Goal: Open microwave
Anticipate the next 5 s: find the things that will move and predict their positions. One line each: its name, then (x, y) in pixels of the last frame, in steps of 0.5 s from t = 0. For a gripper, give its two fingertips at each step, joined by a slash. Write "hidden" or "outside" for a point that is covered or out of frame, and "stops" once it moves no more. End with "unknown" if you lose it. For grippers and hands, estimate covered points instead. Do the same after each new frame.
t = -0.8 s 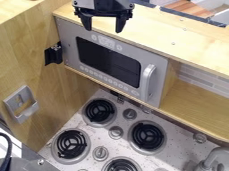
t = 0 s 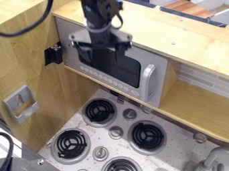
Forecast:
grey microwave door: (112, 62) (112, 62) (112, 62) (112, 62) (112, 62) (111, 63) (109, 66) (104, 71) (98, 76) (100, 74) (101, 74)
black robot gripper: (89, 62)/(118, 62) (105, 69)/(133, 72) (121, 75)/(148, 82) (135, 80)/(160, 89) (138, 77)/(162, 88) (139, 81)/(156, 89) (133, 86)/(146, 92) (119, 96)/(130, 102) (106, 104)/(118, 109) (97, 99)/(121, 107) (96, 75)/(127, 84)

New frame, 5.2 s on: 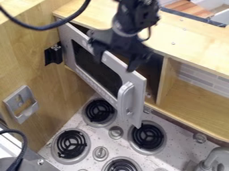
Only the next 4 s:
grey microwave door: (102, 73) (102, 73) (102, 73) (90, 80) (79, 88) (69, 92) (59, 94) (50, 95) (45, 96)
black robot gripper: (97, 63)/(129, 72) (129, 60)/(159, 72) (142, 74)/(169, 85) (118, 83)/(146, 91) (95, 92)/(123, 97) (78, 94)/(107, 97) (67, 92)/(95, 94) (55, 90)/(84, 90) (48, 89)/(77, 88)

